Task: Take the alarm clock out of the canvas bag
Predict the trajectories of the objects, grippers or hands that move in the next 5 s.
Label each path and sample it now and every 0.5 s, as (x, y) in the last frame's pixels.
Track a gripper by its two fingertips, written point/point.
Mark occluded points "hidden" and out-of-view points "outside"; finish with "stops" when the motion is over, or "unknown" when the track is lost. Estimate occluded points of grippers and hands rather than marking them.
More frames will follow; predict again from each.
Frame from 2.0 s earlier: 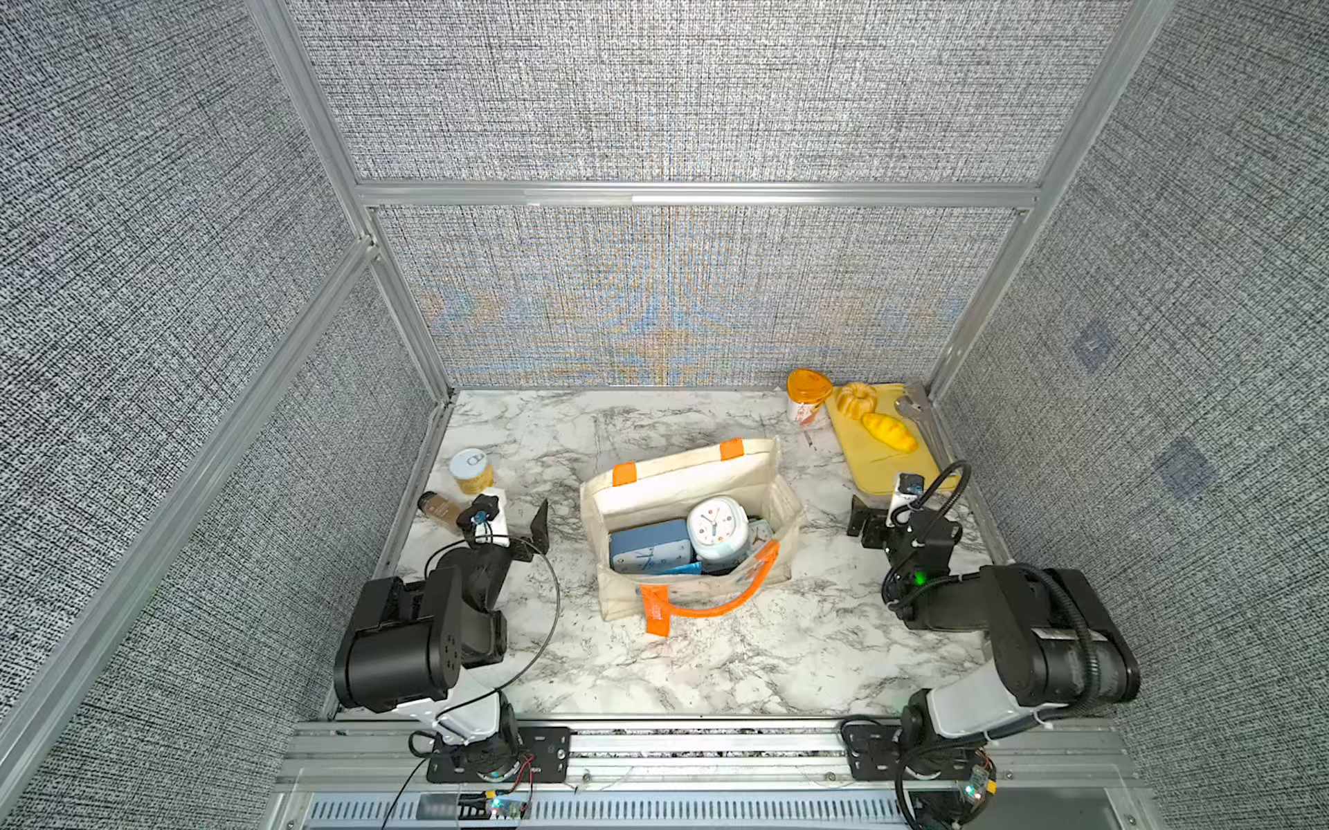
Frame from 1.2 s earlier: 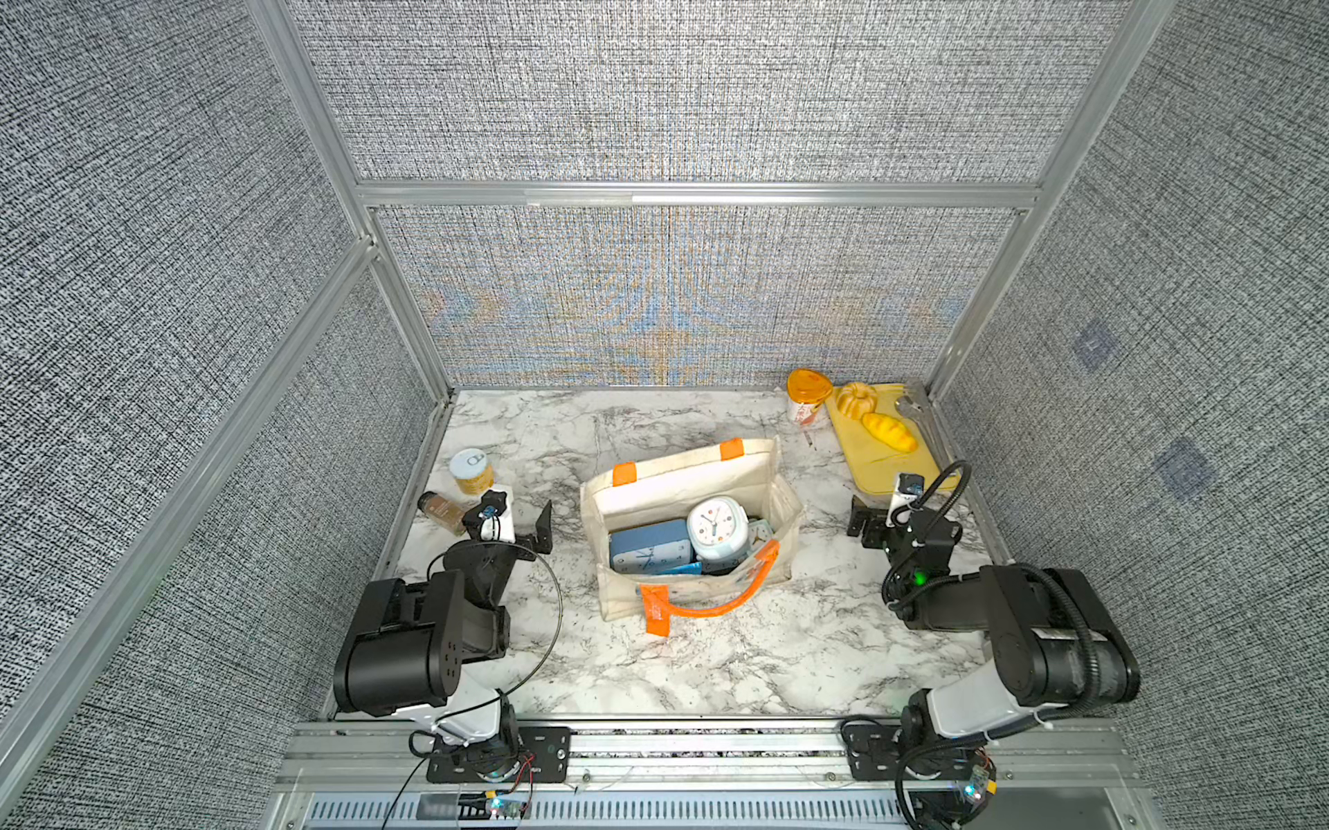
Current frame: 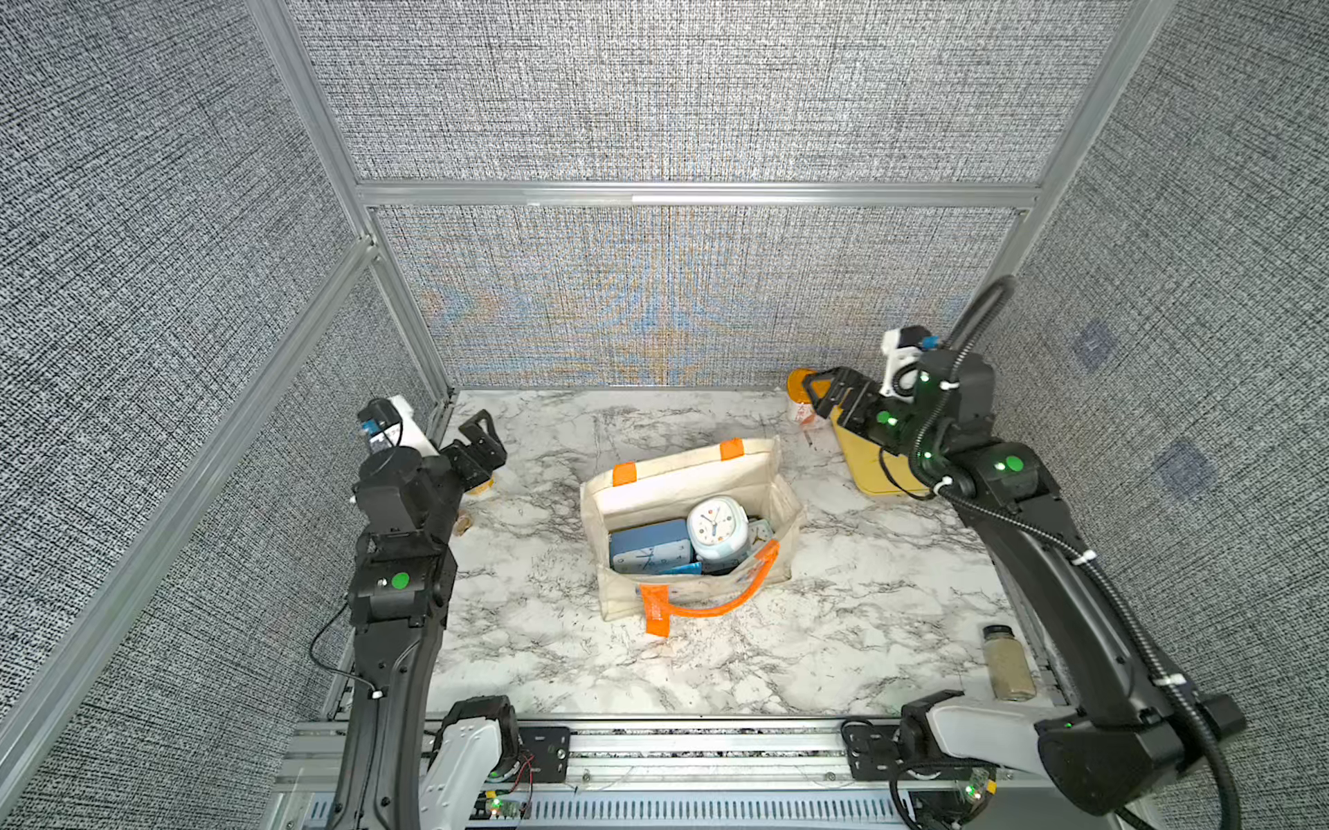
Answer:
robot's left gripper: (433, 441)/(484, 413) (542, 481)/(587, 464) (592, 543)/(632, 534) (602, 558)/(605, 558) (616, 569)/(618, 569) (623, 584)/(625, 584) stops
robot's right gripper: (806, 379)/(849, 401) (725, 472)/(781, 466) (697, 512)/(753, 498) (705, 536)/(760, 520) (702, 531)/(757, 522) (702, 538)/(755, 529) (694, 539)/(744, 533) (695, 528)/(739, 526) (694, 523)/(730, 527) (700, 518)/(729, 524) (704, 512)/(722, 517)

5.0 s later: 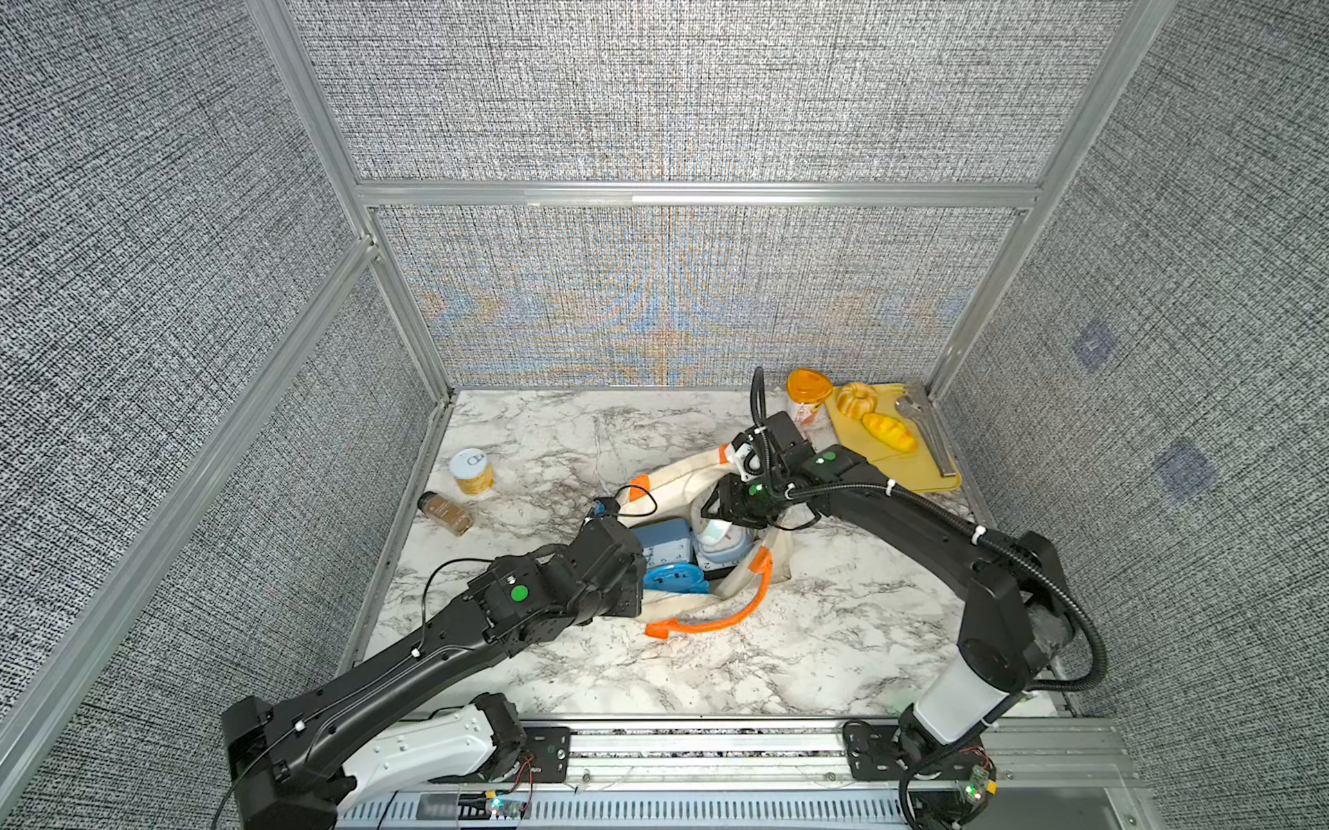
canvas bag with orange handles: (698, 542) (694, 535) (689, 532) (675, 528) (669, 533) (669, 533) (669, 533) (669, 533) (669, 533) (668, 537) (667, 544)
white round alarm clock: (716, 517) (714, 502) (754, 454) (834, 427) (819, 441) (808, 459) stops
light blue square alarm clock: (723, 544) (721, 542) (714, 536) (695, 538) (694, 542) (694, 542) (694, 542) (694, 542) (694, 542) hidden hidden
bright blue round alarm clock: (675, 585) (675, 581) hidden hidden (650, 581) stops
slate blue rectangular clock: (656, 548) (654, 548) (649, 546) (626, 546) stops
robot's left gripper: (630, 580)/(633, 580) (619, 558)/(622, 558) (601, 544)/(603, 544) (558, 545)/(568, 544) (559, 489)/(613, 486) (585, 465)/(638, 467) (590, 466)/(642, 468) (583, 464)/(637, 466) (568, 474)/(622, 473) (553, 474)/(606, 467) (558, 471)/(608, 463)
robot's right gripper: (704, 513)/(722, 518) (705, 507)/(724, 508) (748, 442)/(769, 440) (830, 440)/(853, 443) (805, 446)/(825, 446) (792, 464)/(811, 464) (788, 467)/(810, 466) (788, 444)/(829, 442) (791, 419)/(835, 418) (674, 469)/(712, 450) (663, 584)/(698, 560)

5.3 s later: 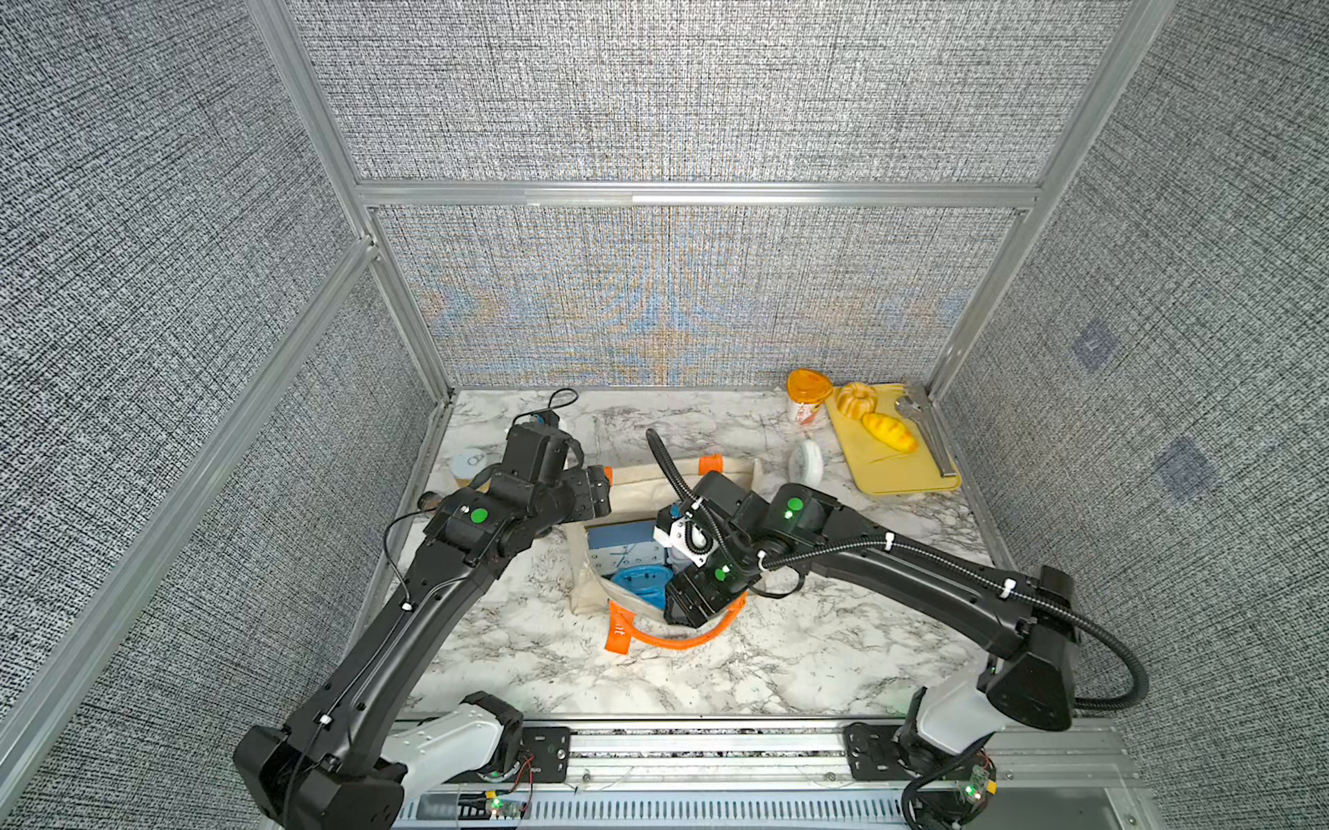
robot's left gripper: (559, 491)/(606, 484) (565, 513)/(602, 508) (573, 532)/(587, 530) (591, 547)/(594, 547) (613, 556)/(615, 556) stops
robot's right gripper: (668, 619)/(702, 593) (644, 568)/(685, 551) (649, 526)/(688, 505) (676, 541)/(724, 531) (675, 544)/(724, 536) (673, 545)/(721, 542) (667, 533)/(711, 534) (674, 534)/(718, 536) (671, 533)/(712, 537) (669, 520)/(701, 525) (650, 523)/(679, 524)

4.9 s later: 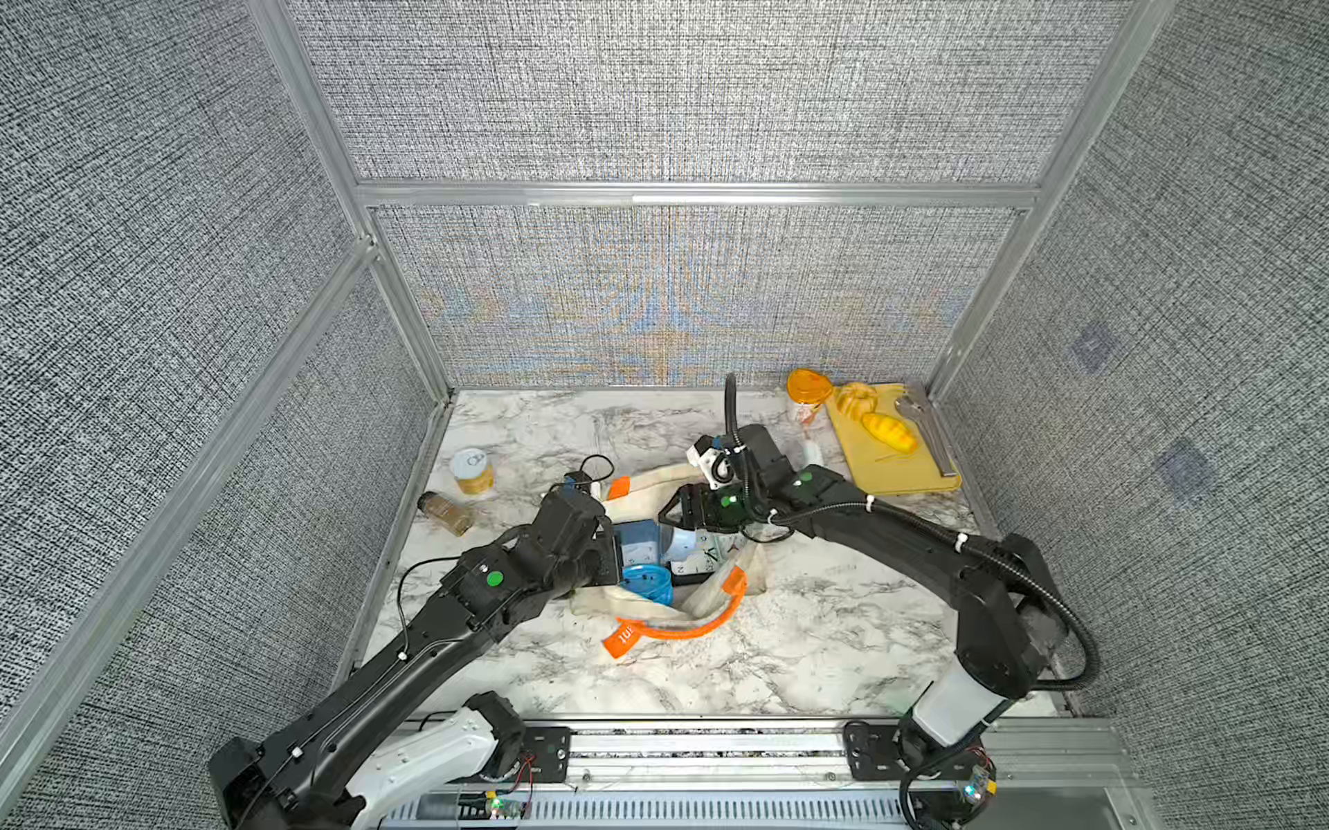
light blue square alarm clock: (683, 537) (688, 544) (689, 546) (689, 546) (689, 547) (687, 558) (686, 571) (688, 578) (690, 580) (692, 563) (700, 502)
robot's right gripper: (658, 519)/(686, 522) (653, 534)/(685, 532) (686, 510)/(728, 510) (676, 533)/(717, 527) (670, 534)/(700, 529) (664, 549)/(689, 545) (663, 547)/(699, 540) (669, 571)/(708, 563) (670, 578)/(701, 571) (676, 561)/(700, 556) (699, 492)/(720, 491)

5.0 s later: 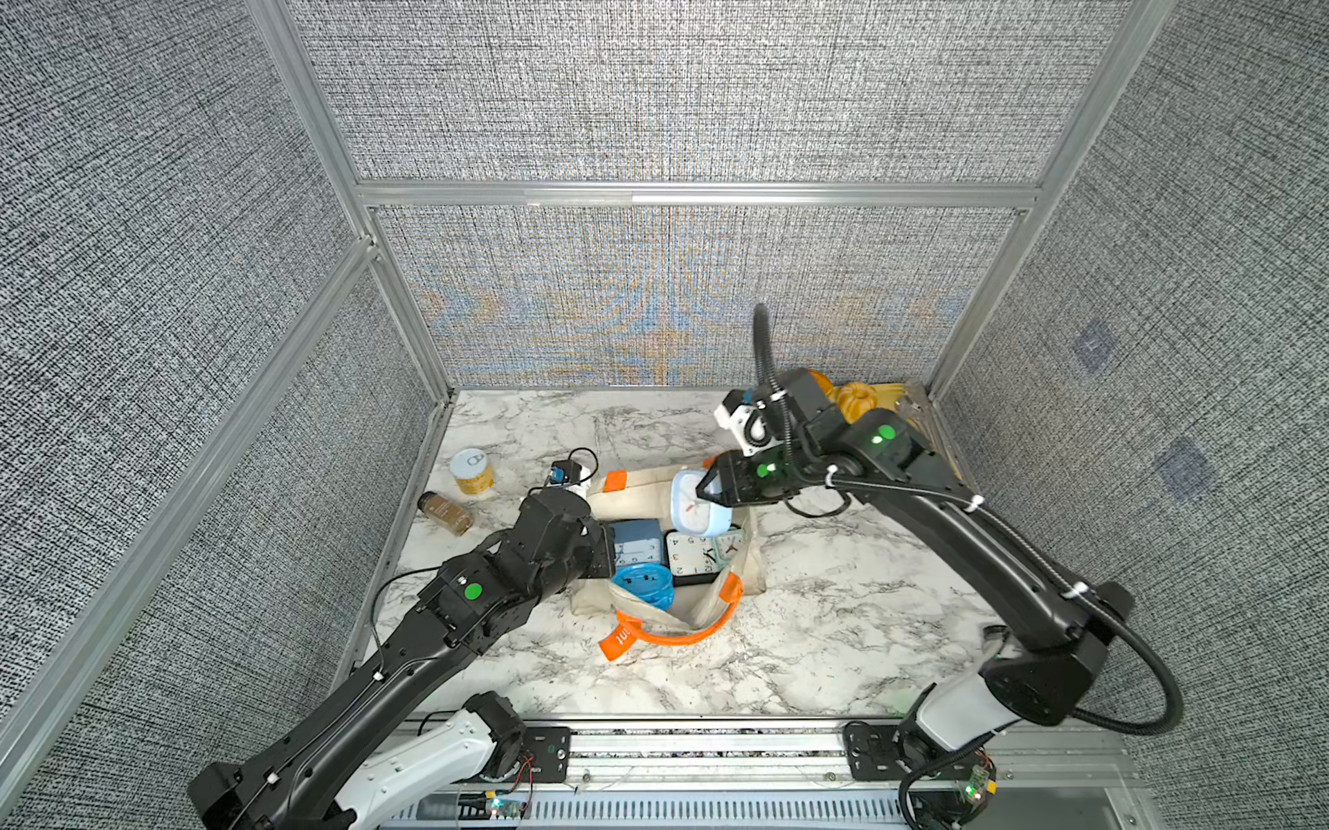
light blue square alarm clock: (700, 502) (752, 506) (805, 510) (858, 515) (852, 517) (849, 520) (846, 519) (839, 516) stops
robot's left gripper: (604, 532)/(614, 532) (593, 485)/(641, 489) (622, 441)/(668, 451) (636, 448)/(679, 457) (641, 454)/(684, 462) (643, 455)/(685, 463) (643, 457)/(684, 465) (637, 456)/(679, 464) (609, 480)/(652, 482) (590, 562)/(630, 551) (595, 579)/(600, 578)
robot's right gripper: (699, 492)/(720, 491) (831, 444)/(850, 454) (874, 484)/(888, 501) (866, 505)/(874, 523) (860, 506)/(868, 525) (853, 510)/(864, 535) (845, 519)/(858, 545) (833, 507)/(851, 536) (840, 462)/(867, 489) (664, 493)/(702, 484) (644, 561)/(675, 539)

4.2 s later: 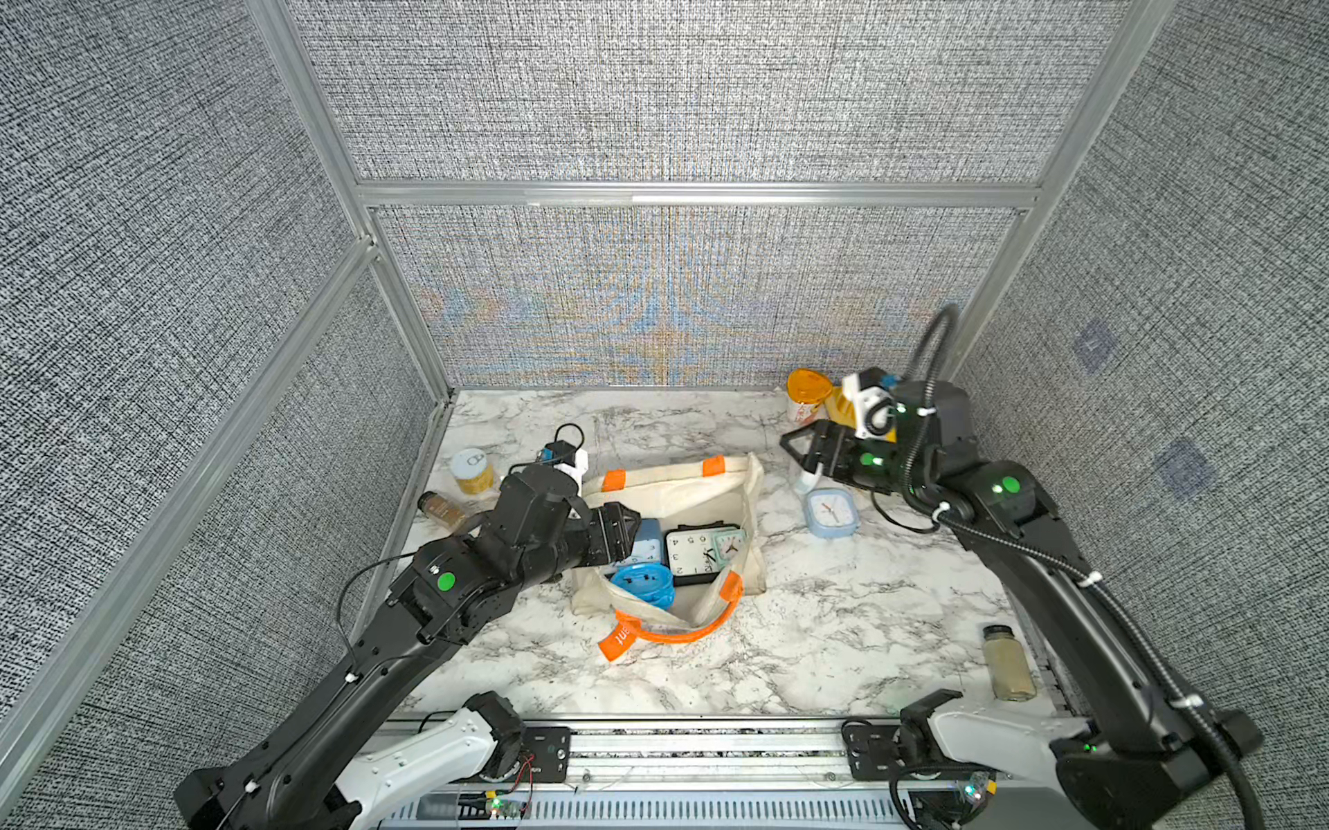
canvas bag with orange handles: (671, 546) (672, 555) (674, 565) (675, 573) (675, 575) (675, 575) (676, 571) stops
robot's left gripper: (596, 524)/(639, 518) (593, 571)/(623, 562) (589, 602)/(593, 601) (589, 624)/(593, 623) (596, 621)/(600, 620) (602, 611)/(606, 610) stops
robot's right gripper: (779, 441)/(813, 453) (647, 523)/(682, 509) (651, 575)/(681, 552) (638, 580)/(670, 556) (642, 594)/(689, 589) (619, 585)/(662, 573) (664, 604)/(677, 555) (653, 627)/(652, 575) (658, 654)/(649, 602) (654, 629)/(650, 587) (646, 601)/(646, 579)

